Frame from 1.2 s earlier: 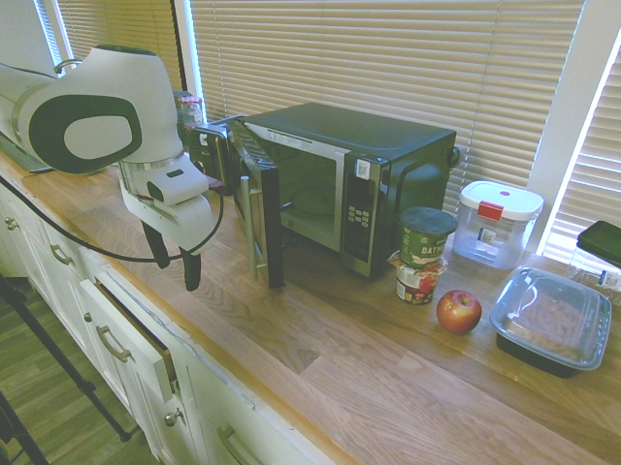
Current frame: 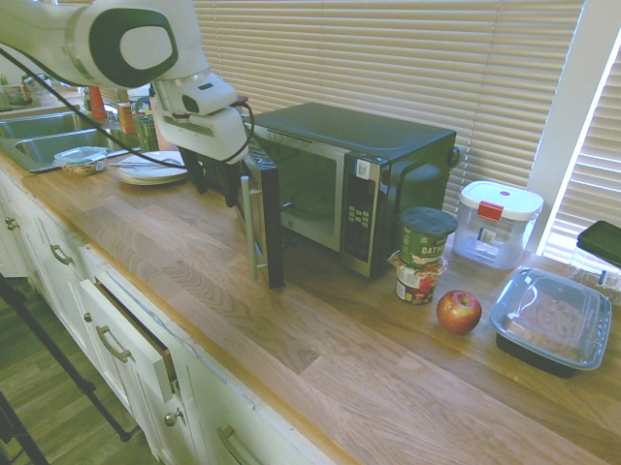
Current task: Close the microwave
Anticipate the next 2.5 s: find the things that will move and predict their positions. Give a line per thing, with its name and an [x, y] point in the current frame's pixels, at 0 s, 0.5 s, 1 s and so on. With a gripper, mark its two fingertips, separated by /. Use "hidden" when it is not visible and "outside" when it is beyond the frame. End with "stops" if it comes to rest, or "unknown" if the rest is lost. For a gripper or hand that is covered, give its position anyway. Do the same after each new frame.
microwave door: [255, 201] [266, 198] [277, 194] [285, 191] stops
gripper: [230, 200]/[204, 188] [275, 185]/[249, 173] [304, 182]/[278, 172] [305, 183]/[279, 172] [276, 220]/[248, 205] [225, 284]/[198, 263]

